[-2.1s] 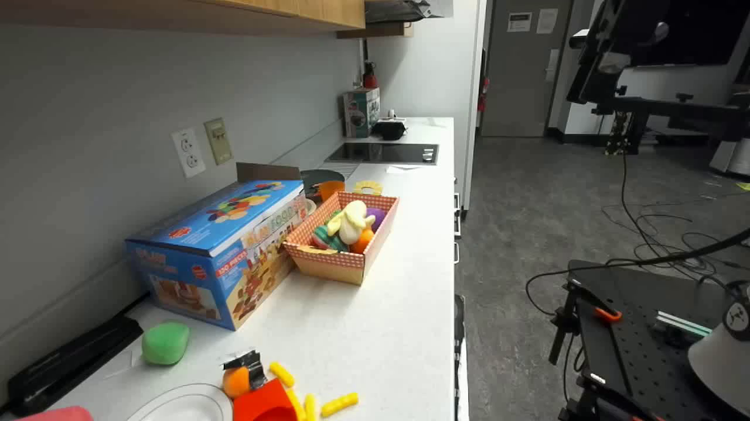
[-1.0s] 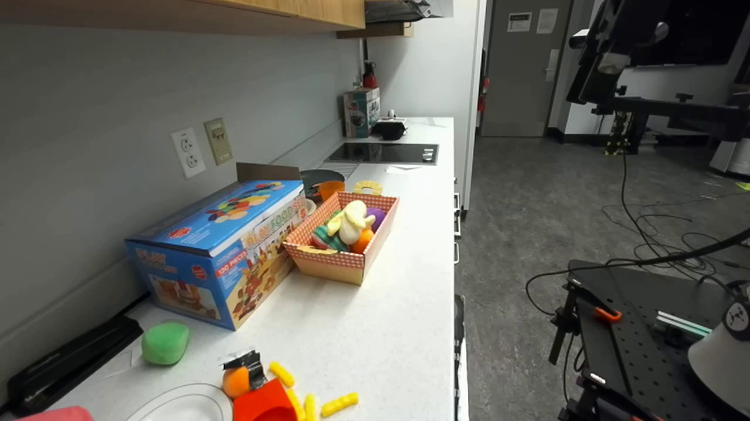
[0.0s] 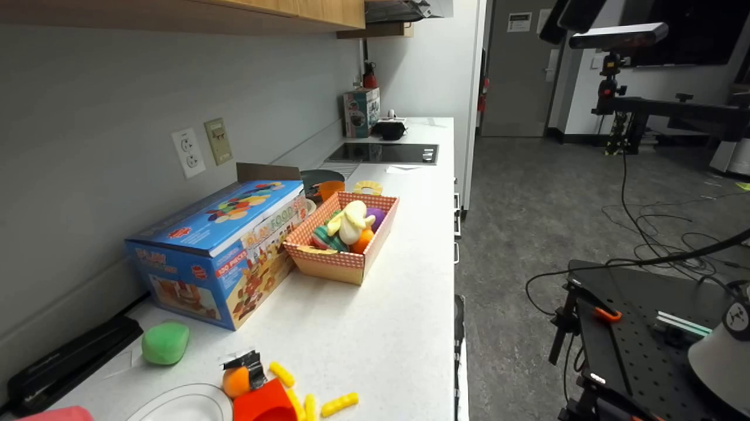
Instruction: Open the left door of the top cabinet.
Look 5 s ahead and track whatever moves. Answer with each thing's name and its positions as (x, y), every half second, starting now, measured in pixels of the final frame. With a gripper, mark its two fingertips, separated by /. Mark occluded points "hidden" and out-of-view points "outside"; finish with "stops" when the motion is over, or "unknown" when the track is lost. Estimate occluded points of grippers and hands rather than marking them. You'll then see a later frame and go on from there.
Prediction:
black robot gripper: (548, 42)/(573, 30) (520, 27)/(540, 16) (510, 14)/(527, 5) outside outside outside outside outside outside outside outside

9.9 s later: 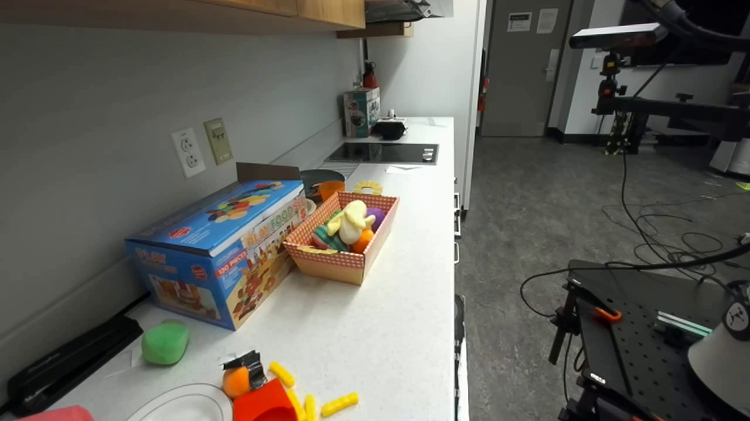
wooden cabinet door: (267, 6) (271, 6) (279, 6) (293, 5) hidden hidden hidden hidden hidden hidden hidden

